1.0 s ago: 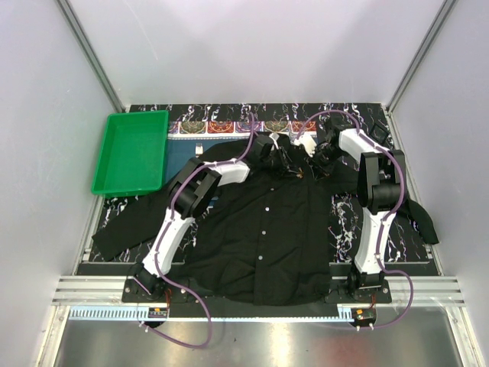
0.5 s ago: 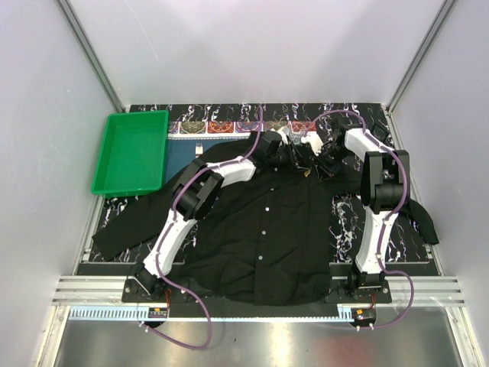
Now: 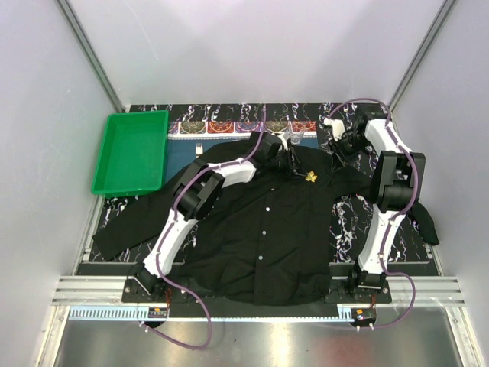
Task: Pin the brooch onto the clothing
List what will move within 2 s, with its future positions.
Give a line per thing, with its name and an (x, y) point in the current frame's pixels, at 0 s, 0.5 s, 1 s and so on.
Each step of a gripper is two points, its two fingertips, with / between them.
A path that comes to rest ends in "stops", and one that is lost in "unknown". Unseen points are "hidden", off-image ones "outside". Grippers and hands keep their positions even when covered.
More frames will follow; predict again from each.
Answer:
left gripper: (301, 176)/(306, 175) (285, 173)/(292, 173) (278, 165)/(286, 165) (239, 128)/(250, 121) (202, 137)/(210, 133)
right gripper: (332, 171)/(338, 168) (326, 175)/(333, 172) (325, 174)/(332, 171) (330, 135)/(337, 135) (322, 149)/(331, 150)

